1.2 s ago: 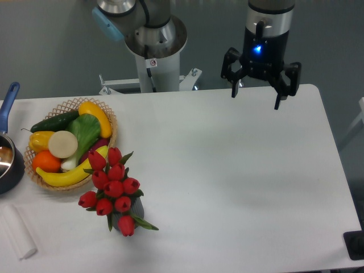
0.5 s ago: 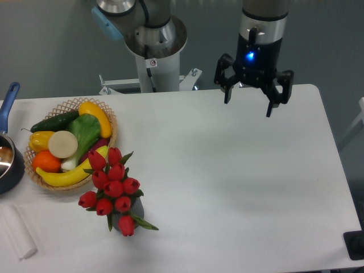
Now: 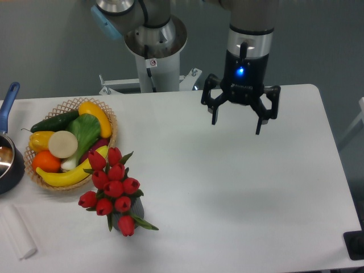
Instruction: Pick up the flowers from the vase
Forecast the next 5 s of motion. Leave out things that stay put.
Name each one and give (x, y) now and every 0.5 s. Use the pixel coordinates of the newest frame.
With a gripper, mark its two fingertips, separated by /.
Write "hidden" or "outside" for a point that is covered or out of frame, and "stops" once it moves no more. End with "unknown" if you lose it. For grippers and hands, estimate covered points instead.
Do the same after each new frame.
gripper: (256, 130)/(216, 122) (229, 150)/(190, 138) (207, 167)/(172, 153) (172, 173)/(141, 152) (154, 186)/(126, 162) (141, 203)/(116, 176) (133, 204)/(109, 176) (125, 203)/(102, 174) (127, 205)/(105, 175) (125, 209)/(104, 179) (121, 206)/(107, 187)

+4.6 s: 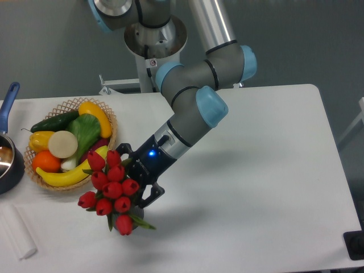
red tulip bouquet: (113, 192) (112, 194) (108, 190) (104, 182) (100, 168) (98, 165) (97, 161) (110, 156) (146, 150) (242, 139) (272, 136)
gripper: (123, 209)/(104, 182) (121, 205)/(108, 187) (121, 204)/(108, 187) (114, 195)/(100, 177) (112, 184)/(96, 166) (115, 182)/(97, 163) (111, 180)/(93, 162) (105, 172)/(85, 154) (149, 170)/(127, 153) (245, 157)/(221, 145) (269, 158)/(246, 146)

